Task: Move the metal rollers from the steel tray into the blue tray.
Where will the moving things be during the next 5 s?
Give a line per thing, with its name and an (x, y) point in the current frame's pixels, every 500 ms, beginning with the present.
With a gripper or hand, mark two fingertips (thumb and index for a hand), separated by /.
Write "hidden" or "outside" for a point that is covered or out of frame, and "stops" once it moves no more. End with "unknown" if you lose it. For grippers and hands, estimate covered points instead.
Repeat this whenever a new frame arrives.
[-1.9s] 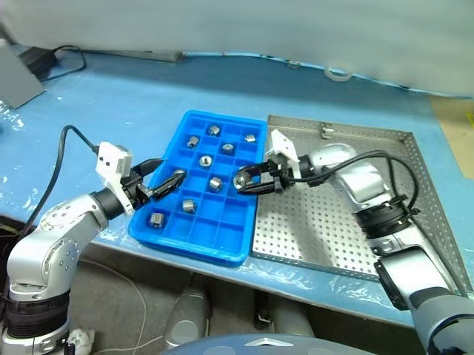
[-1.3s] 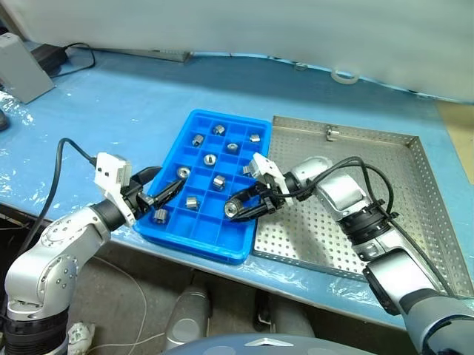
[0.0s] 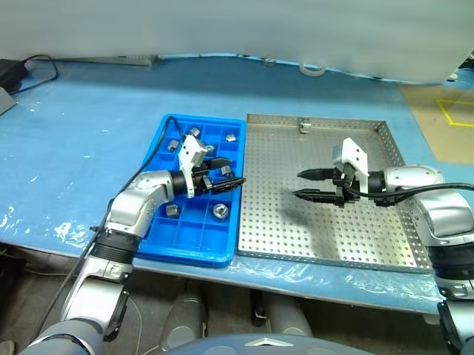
metal roller: (221, 211) (223, 212) (222, 212) (222, 212) (228, 213) (233, 215) (237, 220) (235, 217) (234, 215) (232, 216) (226, 217)
metal roller: (305, 127) (309, 128) (308, 128) (309, 129) (318, 130) (326, 133) (342, 142) (337, 142) (333, 141) (330, 139) (319, 137)
left gripper: (233, 160)/(246, 180) (235, 155)/(250, 174) (235, 153)/(251, 172) (235, 158)/(251, 176) (233, 164)/(249, 181) (233, 165)/(249, 181) (233, 164)/(249, 181) (234, 163)/(251, 180) (237, 165)/(253, 181) (248, 173)/(263, 191) (264, 182)/(280, 201)
right gripper: (297, 175)/(293, 193) (296, 184)/(296, 187) (312, 202)/(312, 221) (313, 233)/(314, 249) (317, 249)/(319, 263) (326, 257)/(328, 273) (333, 275)/(337, 291) (311, 225)/(312, 239) (305, 201)/(303, 212) (318, 226)/(315, 236) (321, 244)/(317, 254)

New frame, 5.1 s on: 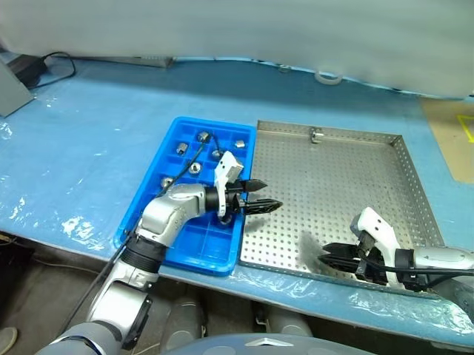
metal roller: (225, 217) (225, 220) (230, 223) (230, 225) (232, 225) (236, 225) (231, 221) (228, 216) (234, 216) stops
metal roller: (317, 136) (318, 137) (328, 141) (333, 144) (338, 146) (344, 148) (332, 144) (324, 141) hidden hidden hidden
left gripper: (267, 184)/(283, 203) (267, 180)/(283, 199) (266, 179)/(281, 199) (268, 179)/(283, 198) (269, 178)/(283, 197) (268, 177)/(282, 196) (266, 173)/(281, 191) (259, 162)/(276, 179) (227, 136)/(249, 146) (216, 129)/(238, 138) (220, 121)/(242, 129)
right gripper: (322, 248)/(318, 257) (334, 262)/(331, 273) (338, 274)/(335, 287) (331, 280)/(330, 294) (334, 283)/(334, 297) (340, 285)/(340, 300) (325, 224)/(320, 235) (322, 119)/(311, 126) (310, 99)/(302, 99) (304, 97)/(294, 99) (322, 94)/(313, 98)

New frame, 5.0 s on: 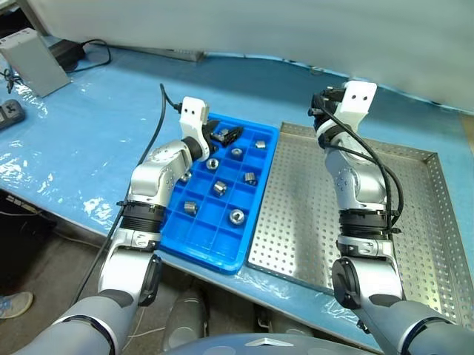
left gripper: (220, 121)/(242, 129) (225, 121)/(250, 129) (234, 122)/(257, 132) (236, 123)/(259, 133) (232, 122)/(255, 131) (226, 118)/(249, 126) (220, 116)/(243, 124) (219, 121)/(242, 128) (220, 124)/(243, 132) stops
right gripper: (322, 94)/(313, 98) (319, 94)/(309, 98) (332, 95)/(322, 100) (329, 96)/(318, 102) (335, 103)/(323, 109) (347, 113)/(334, 120) (359, 118)/(344, 127) (364, 113)/(347, 117) (366, 122)/(349, 128) (360, 130)/(340, 134) (362, 137)/(345, 141)

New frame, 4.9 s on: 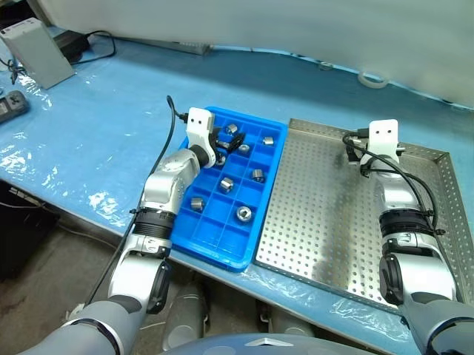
metal roller: (353, 143) (350, 143) (346, 143) (317, 130) (258, 152) (229, 190) (214, 208) (219, 219) (222, 225) (221, 225) (214, 228)
left gripper: (221, 127)/(244, 134) (221, 129)/(245, 136) (222, 130)/(245, 138) (221, 126)/(243, 137) (187, 136)/(204, 158) (166, 146)/(183, 168) (160, 148)/(178, 170) (164, 147)/(181, 169) (177, 139)/(195, 160) (210, 113)/(230, 129) (223, 110)/(243, 126)
right gripper: (363, 137)/(346, 141) (358, 137)/(343, 141) (354, 138)/(340, 142) (321, 125)/(310, 130) (257, 145)/(252, 158) (227, 181)/(223, 196) (210, 198)/(206, 213) (210, 208)/(208, 223) (225, 188)/(223, 203) (288, 110)/(275, 117) (333, 112)/(314, 116)

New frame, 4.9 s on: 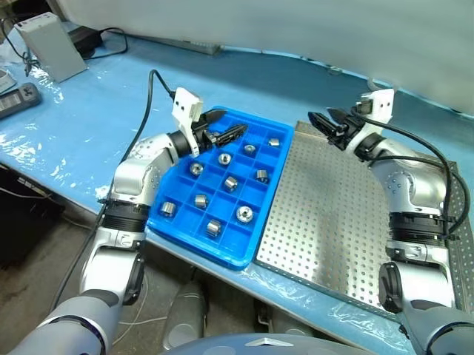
left gripper: (227, 110)/(247, 126) (210, 109)/(230, 125) (205, 98)/(226, 111) (199, 87)/(222, 98) (199, 78)/(223, 86) (179, 58)/(207, 65) (131, 72)/(164, 78) (70, 137)/(105, 138) (90, 146)/(122, 143) (104, 120)/(135, 116) (104, 110)/(136, 106)
right gripper: (327, 109)/(309, 113) (353, 124)/(334, 126) (365, 118)/(346, 120) (376, 112)/(358, 114) (384, 106)/(366, 108) (370, 95)/(353, 96) (353, 90)/(335, 91) (384, 103)/(365, 104) (404, 111)/(386, 113) (402, 112)/(383, 113) (400, 116)/(381, 118)
human hand: outside outside outside outside outside (93, 136)/(109, 124) (130, 127)/(141, 114) (113, 64)/(124, 76) outside outside outside

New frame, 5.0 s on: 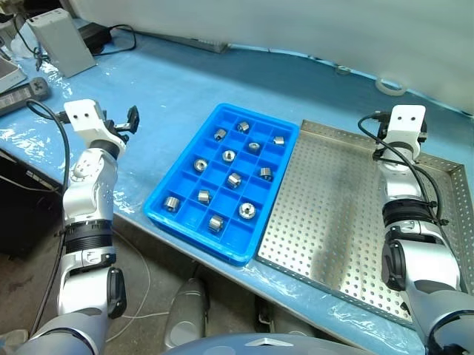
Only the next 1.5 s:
left gripper: (104, 110)/(136, 106) (108, 106)/(138, 101) (112, 108)/(141, 103) (116, 109)/(145, 104)
right gripper: (400, 116)/(381, 118) (408, 112)/(390, 113) (410, 106)/(391, 107) (411, 102)/(393, 103)

